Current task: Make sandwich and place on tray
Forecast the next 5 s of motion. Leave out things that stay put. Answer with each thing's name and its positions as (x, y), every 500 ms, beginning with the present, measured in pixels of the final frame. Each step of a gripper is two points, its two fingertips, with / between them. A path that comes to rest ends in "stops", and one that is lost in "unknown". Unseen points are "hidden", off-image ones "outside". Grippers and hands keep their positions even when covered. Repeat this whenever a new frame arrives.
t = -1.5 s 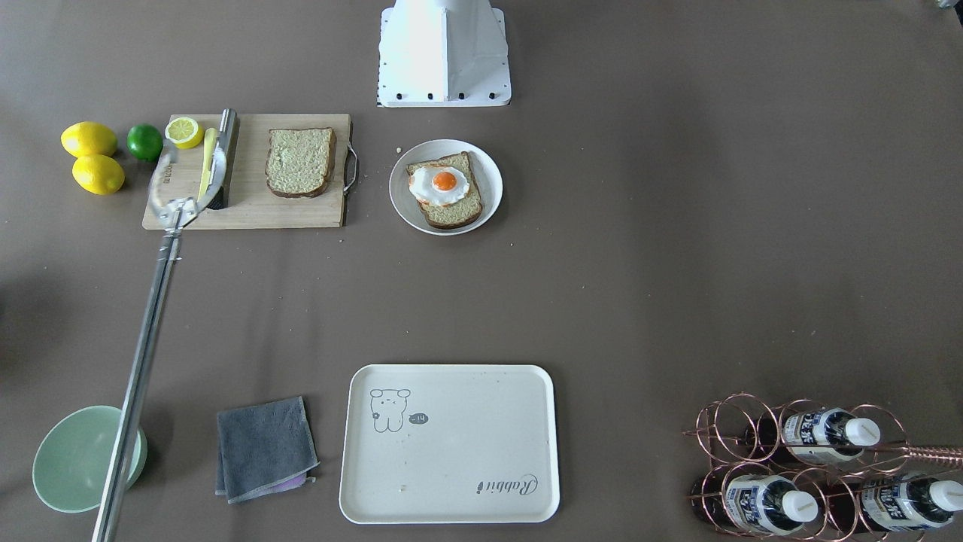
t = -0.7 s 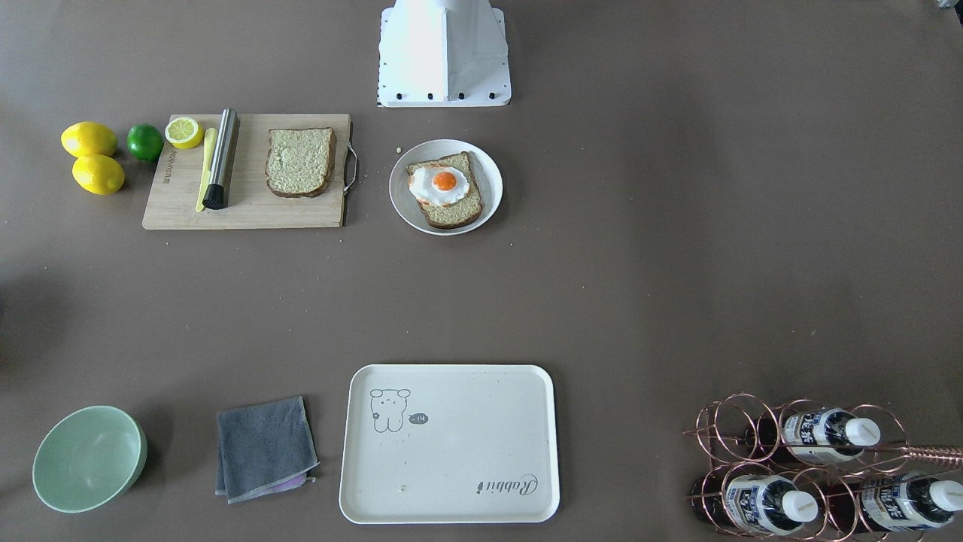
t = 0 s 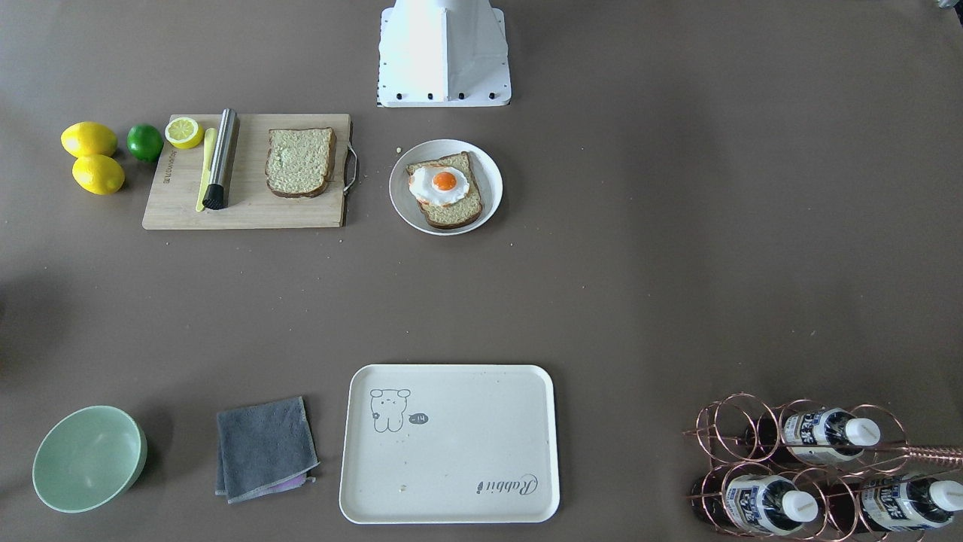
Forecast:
robot's right gripper: outside outside outside outside outside (131, 164)/(81, 164) (232, 154)/(189, 154) (269, 149)/(230, 150) (289, 152)/(252, 153) (293, 153)/(261, 154) (291, 153)/(266, 154)

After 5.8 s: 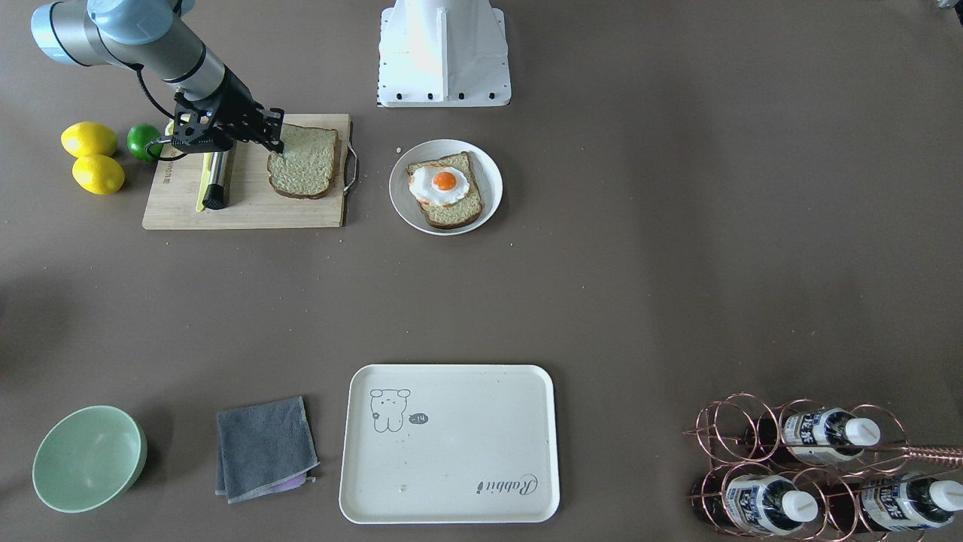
plain bread slice: (302, 161) (317, 151) (354, 150) (396, 160) (428, 171) (443, 176) stops
robot's left gripper: outside outside outside outside outside outside outside (913, 174)/(859, 167) (725, 194)/(678, 188) (577, 176)/(531, 170) (523, 183)/(482, 176)
robot's right gripper: (281, 148)/(279, 148) (299, 136)/(297, 136) (364, 147)/(362, 148) (406, 154)/(404, 155) (414, 167)/(413, 168) (418, 166)/(416, 166) (428, 161)/(400, 171) (376, 185)/(334, 195) (255, 212)/(213, 222) (143, 222)/(99, 232) (55, 214)/(7, 225)

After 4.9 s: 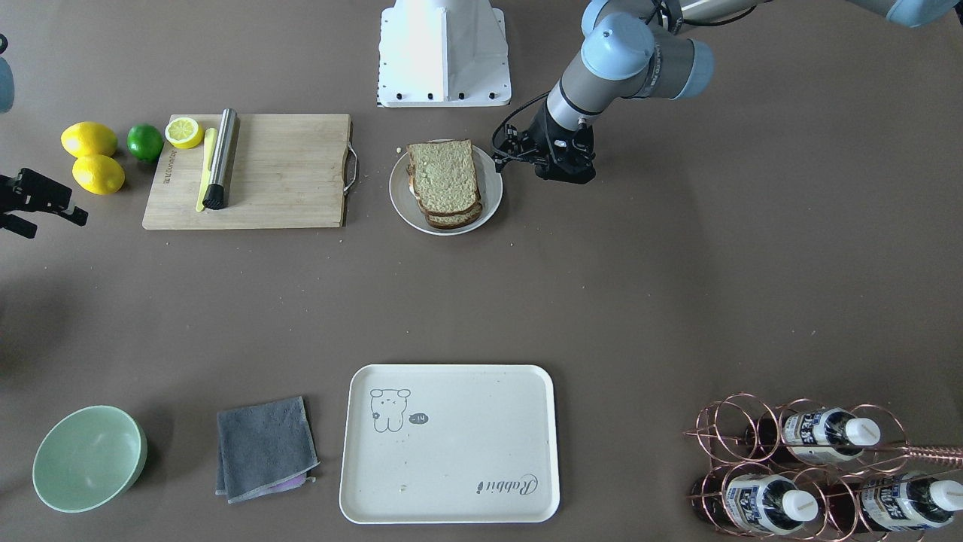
plain bread slice: (444, 176) (443, 172) (443, 168) (444, 186) (449, 250) (454, 313) (455, 361) (455, 400) (455, 429) stops
round white plate: (445, 187) (444, 184) (443, 182) (445, 202) (451, 266) (458, 331) (460, 377) (459, 413) (459, 440) stops
bread slice with fried egg: (447, 190) (445, 187) (444, 184) (445, 203) (451, 269) (458, 334) (460, 380) (459, 415) (459, 441) stops
robot's left gripper: (527, 181)/(485, 174) (509, 185)/(482, 180) (491, 181)/(490, 181) (498, 199)/(497, 199) (509, 269)/(507, 269) (518, 355)/(517, 355) (517, 404)/(515, 404) (518, 419)/(517, 419) (525, 422)/(508, 423) (558, 425)/(520, 428) (652, 357)/(612, 357)
robot's right gripper: (66, 216)/(19, 228) (37, 208)/outside (36, 207)/outside (25, 209)/outside outside outside outside stops

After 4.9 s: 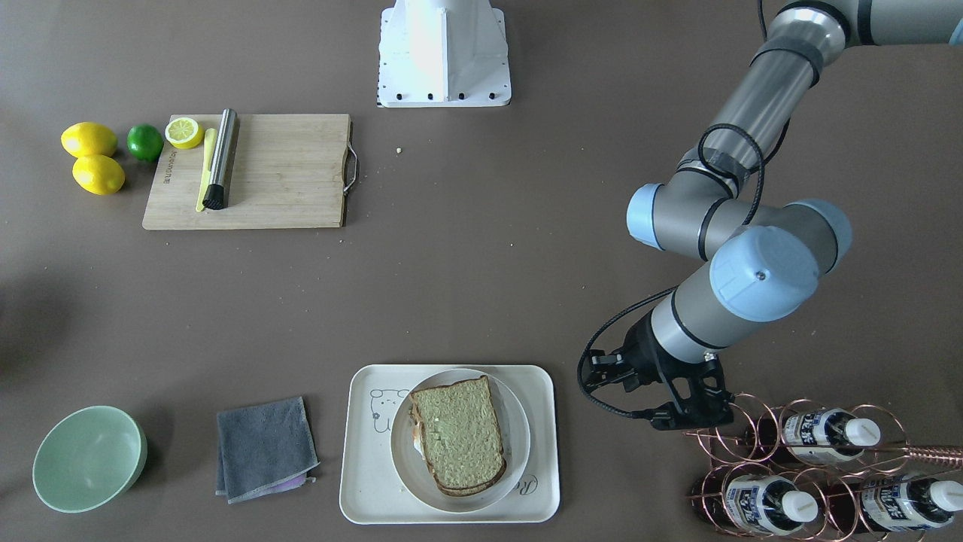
robot's left gripper: (630, 374)/(591, 375) (784, 289)/(731, 282) (947, 217)/(881, 203) outside/(943, 152) outside/(958, 132) outside/(957, 127) outside/(956, 128) outside/(956, 128) outside/(958, 125) outside outside

